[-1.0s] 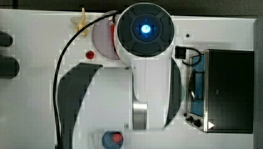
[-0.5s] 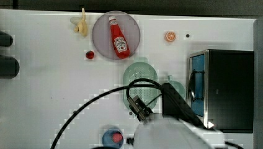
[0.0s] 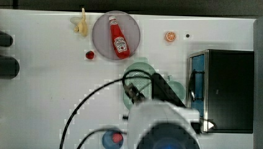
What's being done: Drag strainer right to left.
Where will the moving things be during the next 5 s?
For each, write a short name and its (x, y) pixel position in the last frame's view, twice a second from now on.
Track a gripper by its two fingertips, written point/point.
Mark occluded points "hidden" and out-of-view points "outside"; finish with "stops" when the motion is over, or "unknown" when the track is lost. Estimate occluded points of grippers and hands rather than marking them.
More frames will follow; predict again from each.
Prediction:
green oval strainer: (140, 86) (140, 86) (140, 86) (140, 86) (137, 86) (128, 86) (114, 87) (100, 86) (86, 86) (73, 88) (65, 85)
gripper: (153, 117)/(135, 93) (146, 103)/(135, 84) (141, 99)/(137, 81) (134, 102)/(132, 86) (129, 101)/(127, 85) (118, 99)/(117, 82) (102, 102)/(101, 86) (85, 100)/(85, 84) (73, 99)/(73, 83) (62, 101)/(62, 85) (55, 98)/(55, 82)

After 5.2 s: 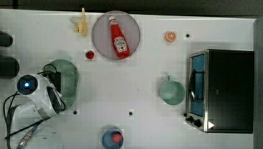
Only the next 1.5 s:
gripper: (52, 97)/(52, 81) (48, 100)/(46, 83) (54, 94)/(47, 76) (126, 79)/(111, 54)

